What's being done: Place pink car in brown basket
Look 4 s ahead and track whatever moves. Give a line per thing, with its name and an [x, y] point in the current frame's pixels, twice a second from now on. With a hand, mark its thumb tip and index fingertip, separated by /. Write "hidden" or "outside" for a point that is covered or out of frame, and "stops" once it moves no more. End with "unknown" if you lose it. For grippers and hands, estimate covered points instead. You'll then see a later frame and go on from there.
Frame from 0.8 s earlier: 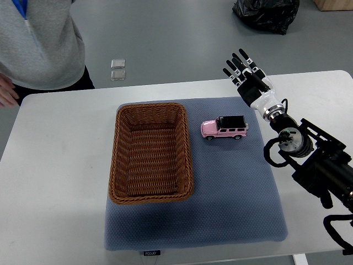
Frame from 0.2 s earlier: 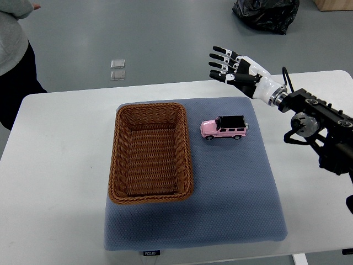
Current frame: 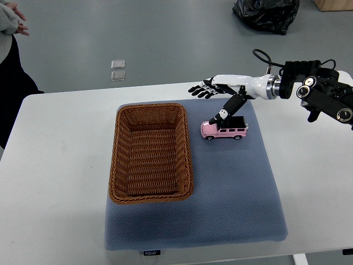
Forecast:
pink toy car: [224, 128] [224, 128] [224, 129] [233, 113] [226, 90] [169, 107] [156, 133] [153, 148] [154, 149]
right robot hand: [211, 122]/[192, 94] [229, 136]/[203, 113] [231, 137]/[211, 117] [239, 121]/[223, 102] [234, 97]/[216, 78] [181, 112]/[158, 94] [166, 139]/[145, 120] [161, 134]/[134, 110] [215, 82]/[195, 69]

